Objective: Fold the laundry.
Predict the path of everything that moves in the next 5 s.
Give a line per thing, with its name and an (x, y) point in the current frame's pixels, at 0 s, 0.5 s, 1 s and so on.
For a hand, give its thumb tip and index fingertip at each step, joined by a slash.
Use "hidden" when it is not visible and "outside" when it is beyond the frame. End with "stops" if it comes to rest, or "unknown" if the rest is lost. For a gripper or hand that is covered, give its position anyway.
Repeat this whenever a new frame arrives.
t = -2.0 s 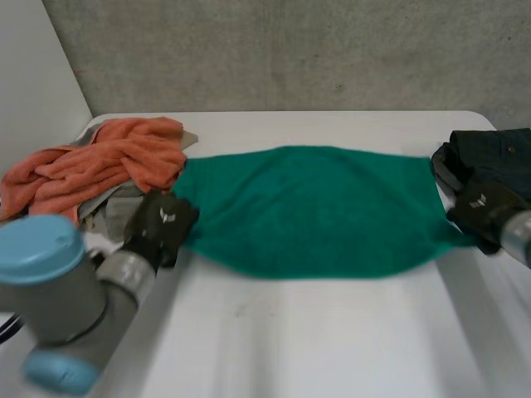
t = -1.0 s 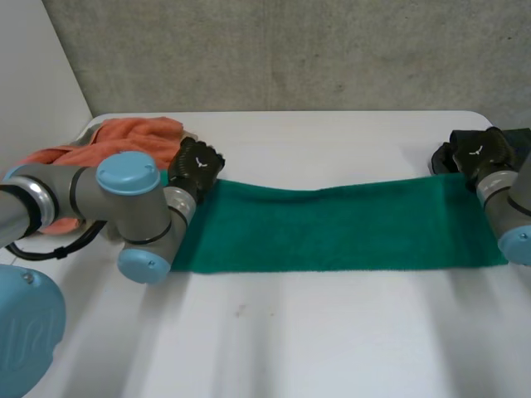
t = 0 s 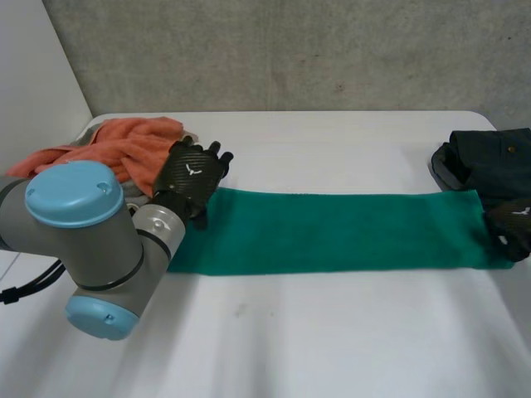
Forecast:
green towel: (332, 231) (362, 240) (362, 240) (362, 240) (351, 238) (311, 243) (289, 249) (289, 255) (283, 262) stops
left robot hand: (202, 228)/(230, 155) (187, 226)/(217, 147) (196, 240)/(221, 157) (197, 245)/(223, 163) (188, 239)/(213, 154) (175, 230)/(198, 142) (218, 241)/(245, 157) (220, 239)/(243, 155) (198, 216)/(212, 126) (234, 265)/(245, 180) (260, 254)/(279, 169)
right robot hand: (509, 258)/(490, 232) (469, 187)/(452, 141) (475, 221)/(463, 166) (514, 231)/(523, 214) (481, 198)/(466, 175) (311, 237)/(297, 217) (307, 279)/(288, 243) (343, 240)/(318, 203) (305, 246)/(257, 193) (311, 276)/(268, 211) (331, 276)/(295, 210)

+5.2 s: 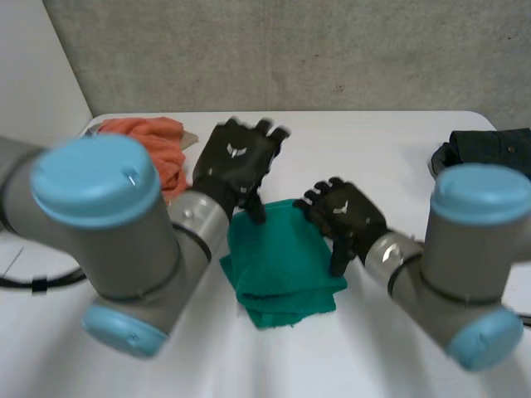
green towel: (281, 263) (275, 261) (284, 226) (365, 143) (472, 145) (495, 146) stops
orange towel: (103, 169) (103, 169) (103, 169) (103, 169) (103, 169) (103, 169) (103, 169) (171, 152) (257, 131) (306, 222) (315, 240)
left robot hand: (260, 221)/(285, 133) (300, 232)/(354, 140) (293, 214)/(347, 127) (279, 176)/(332, 83) (286, 175)/(339, 77) (285, 188)/(341, 90) (156, 123)/(176, 36) (181, 105)/(198, 37) (245, 98)/(265, 51) (236, 193)/(263, 122) (237, 250)/(253, 213)
right robot hand: (336, 273)/(295, 204) (313, 305)/(273, 243) (312, 247)/(289, 205) (384, 153)/(365, 118) (498, 173)/(479, 149) outside (412, 162)/(374, 87) (421, 186)/(385, 112) (434, 217)/(397, 143) (424, 223)/(388, 153) (375, 233)/(345, 196)

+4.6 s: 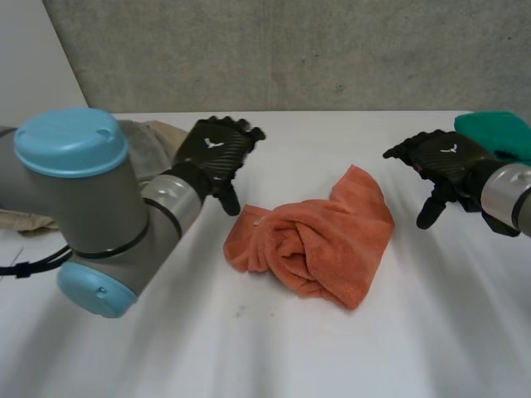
orange towel: (315, 240) (315, 240) (286, 21) (268, 202) (278, 216) (280, 216) (281, 216) (282, 189) (282, 123) (277, 62) (276, 95)
left robot hand: (235, 212)/(262, 136) (238, 260)/(251, 232) outside (201, 247)/(214, 220) (178, 275)/(195, 232) (191, 261)/(202, 233) (192, 244)/(200, 227) (168, 189)/(174, 170) (136, 106)/(139, 85) outside outside
right robot hand: (421, 225)/(386, 155) (363, 235)/(334, 206) (403, 33)/(392, 10) (366, 227)/(344, 197) (373, 250)/(349, 220) (391, 233)/(363, 196) (397, 221)/(361, 183) (402, 189)/(366, 161) (437, 128)/(407, 101) outside outside

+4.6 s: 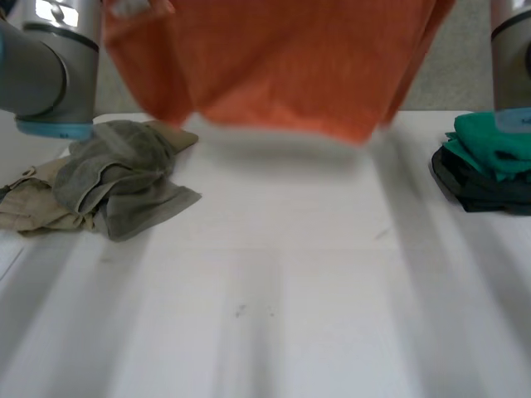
orange towel: (275, 50) (276, 107) (277, 164) (278, 198) (280, 199) (284, 188) (295, 148) (305, 158) (291, 103) (300, 251) (306, 272)
left robot hand: outside outside outside (160, 228)/(168, 208) (160, 215)/(167, 196) (145, 184)/(151, 164) (80, 99)/(82, 72) (135, 94)/(147, 66) (144, 129)/(151, 108) (126, 303)/(138, 284) (139, 297)/(156, 259)
right robot hand: outside outside outside (412, 234)/(394, 206) (428, 230)/(415, 197) (399, 243)/(398, 213) outside (490, 65)/(477, 41) (435, 129)/(423, 101) (493, 262)/(474, 240) (500, 277)/(477, 243)

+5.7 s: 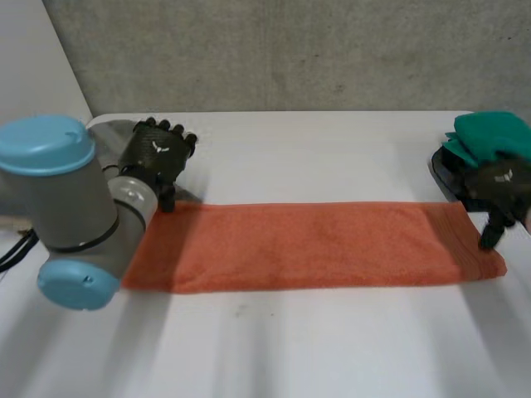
orange towel: (311, 246) (332, 249) (349, 256) (283, 256) (277, 254) (267, 265) (269, 267) (272, 268) (272, 254) (272, 241) (305, 212)
left robot hand: (168, 210)/(193, 138) (171, 224)/(196, 151) (156, 224)/(179, 147) (147, 225)/(169, 145) (162, 221)/(187, 138) (171, 216)/(195, 131) (240, 245)/(256, 157) (236, 309)/(243, 229) (253, 279)/(280, 197) (270, 248)/(317, 165) (282, 217)/(344, 130)
right robot hand: (485, 246)/(462, 187) outside outside (208, 279)/(191, 260) (237, 265)/(219, 242) (217, 291)/(201, 269) (321, 253)/(290, 173) (321, 289)/(289, 229) (310, 269)/(282, 220) (299, 250)/(275, 212) (324, 217)/(305, 186)

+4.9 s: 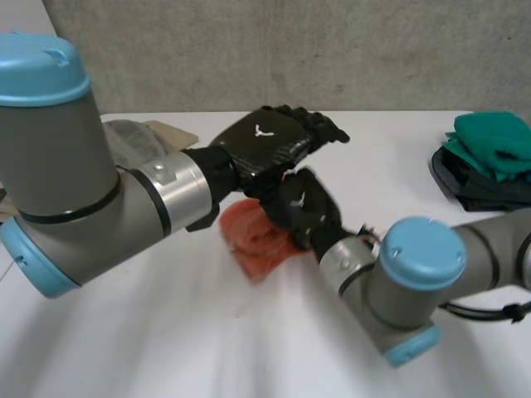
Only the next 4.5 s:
orange towel: (272, 231) (436, 140) (501, 119) (500, 134) stops
gray towel: (124, 179) (124, 179) (124, 179) (124, 179) (126, 180) (136, 142) (286, 191) (292, 243) (286, 238) (286, 56)
left robot hand: (284, 224)/(347, 139) (274, 187)/(332, 94) (280, 185)/(339, 89) (291, 143)/(346, 51) (180, 145)/(212, 80) (123, 129)/(140, 88) (253, 167)/(265, 133) (253, 248)/(275, 182) (277, 238)/(291, 211) (192, 12)/(202, 0)
right robot hand: (290, 235)/(269, 205) (460, 147)/(450, 113) outside outside (401, 229)/(358, 161) (404, 237)/(362, 169) (424, 224)/(394, 148) (406, 269)/(376, 201) (368, 252)/(353, 227) (444, 17)/(434, 0)

